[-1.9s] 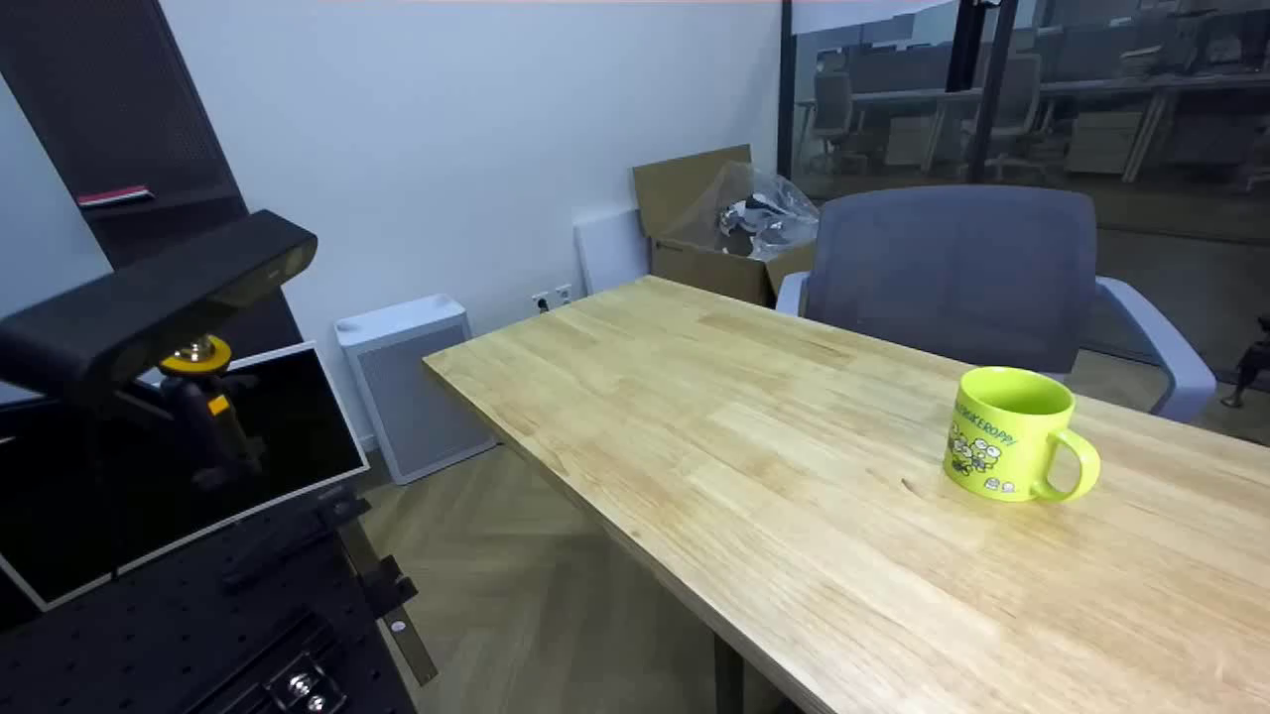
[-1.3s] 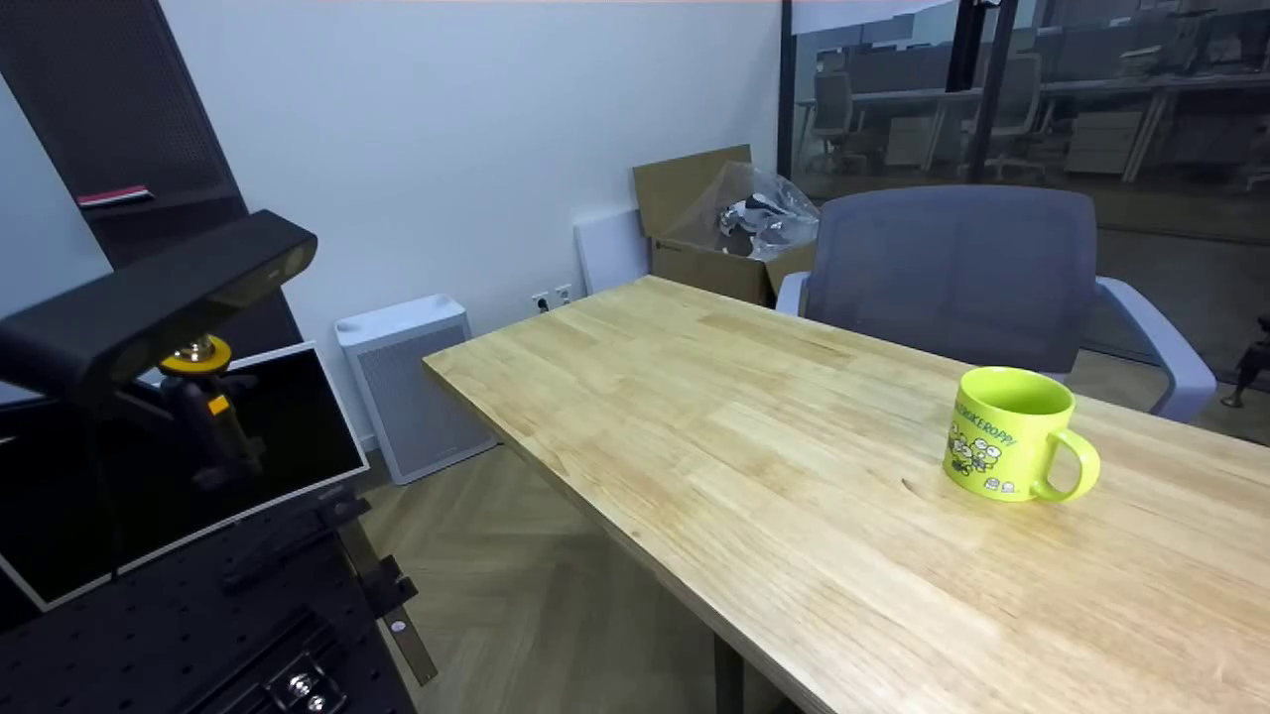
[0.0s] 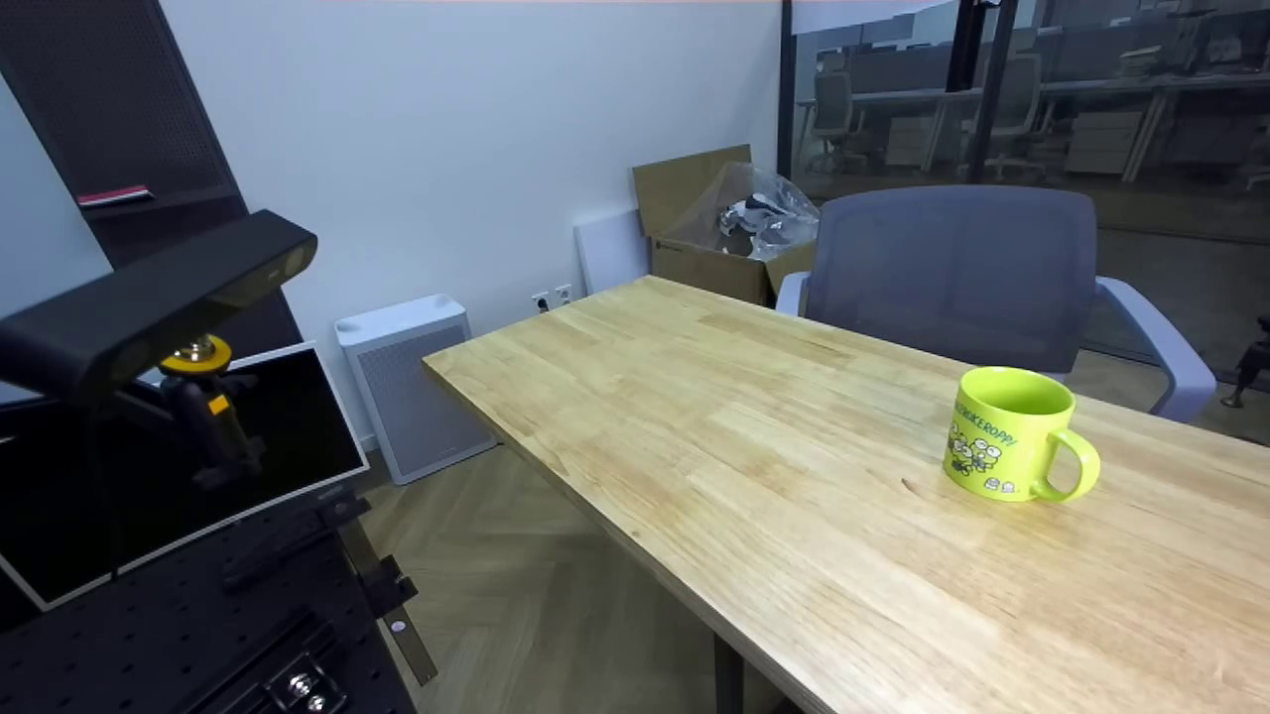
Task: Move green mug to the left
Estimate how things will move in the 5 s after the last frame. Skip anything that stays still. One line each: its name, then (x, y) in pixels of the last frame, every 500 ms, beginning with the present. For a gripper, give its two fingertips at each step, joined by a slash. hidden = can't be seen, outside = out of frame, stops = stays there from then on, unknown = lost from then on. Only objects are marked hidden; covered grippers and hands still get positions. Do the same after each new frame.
gripper: outside outside outside outside outside/(1059, 2) (1162, 112)/(988, 121) (1106, 160)/(961, 164) (1082, 225)/(948, 220) (1069, 278)/(938, 265) (1067, 273)/(936, 260) (1023, 313)/(906, 299)

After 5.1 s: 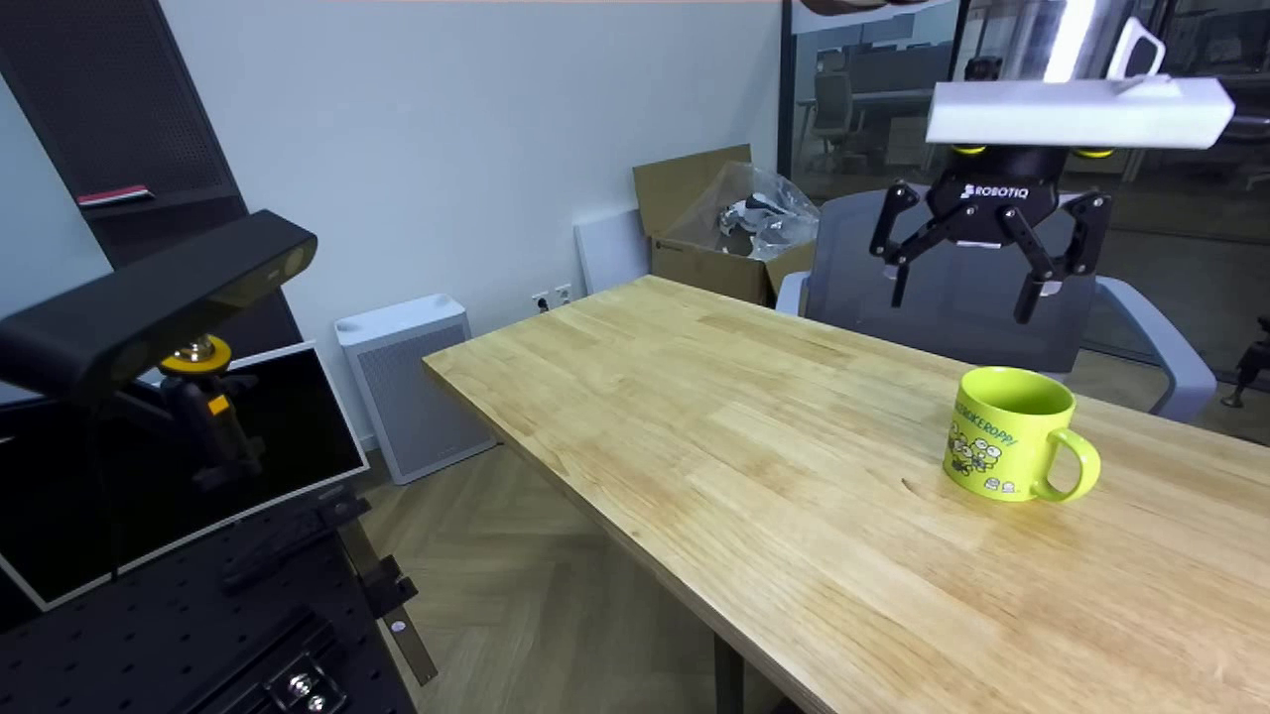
green mug: (1016, 434) (1016, 434) (1016, 434) (1016, 434) (1016, 434) (1016, 434) (1021, 434) (1032, 434) (1045, 430) (1046, 401) (1000, 369)
gripper: (1016, 321)/(901, 307) (998, 371)/(888, 355) (1035, 409)/(918, 397) (1035, 419)/(919, 407) (1043, 399)/(928, 391) (1032, 413)/(922, 405) (1001, 441)/(929, 434) (981, 442)/(963, 440) (993, 420)/(982, 419) (998, 397)/(987, 396) (954, 363)/(944, 363)

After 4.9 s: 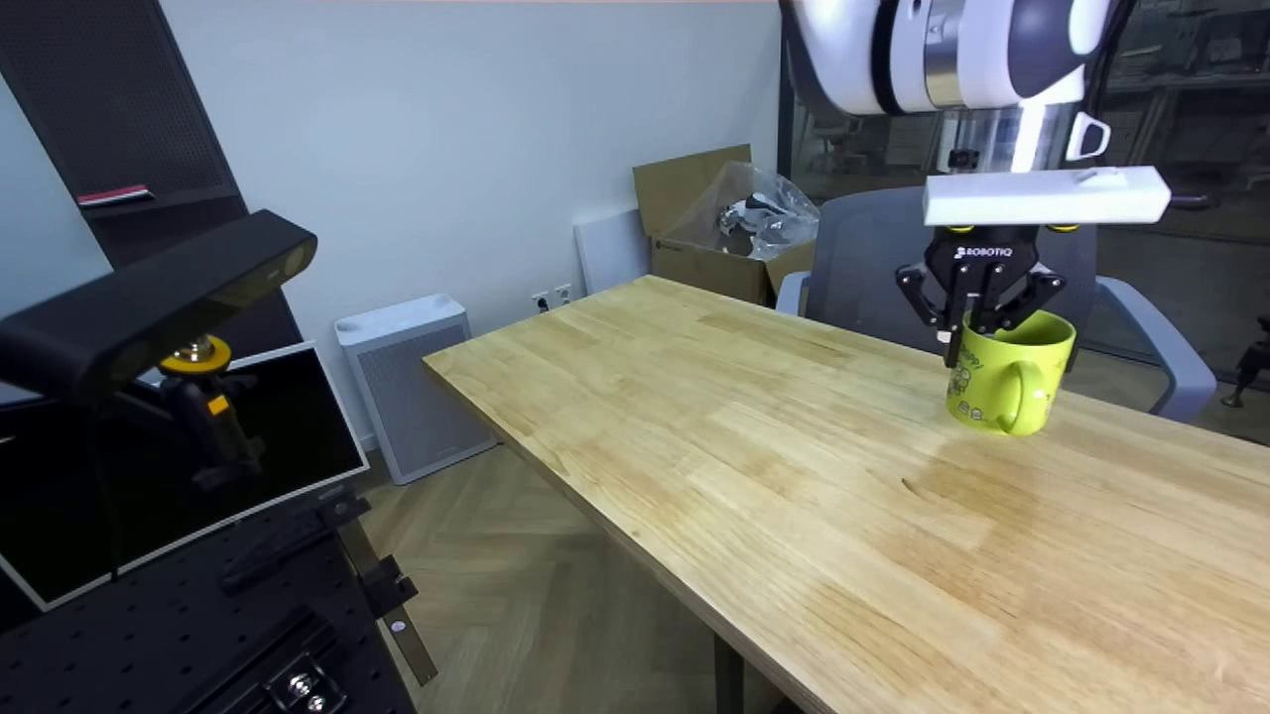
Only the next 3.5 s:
green mug: (1010, 371) (932, 357) (866, 355) (833, 373) (827, 383) stops
gripper: (964, 367)/(953, 366) (886, 348)/(877, 347) (827, 348)/(819, 348) (796, 370)/(788, 371) (792, 381)/(784, 381) (821, 383)/(777, 386) (860, 344)/(780, 351) (897, 250)/(812, 263)

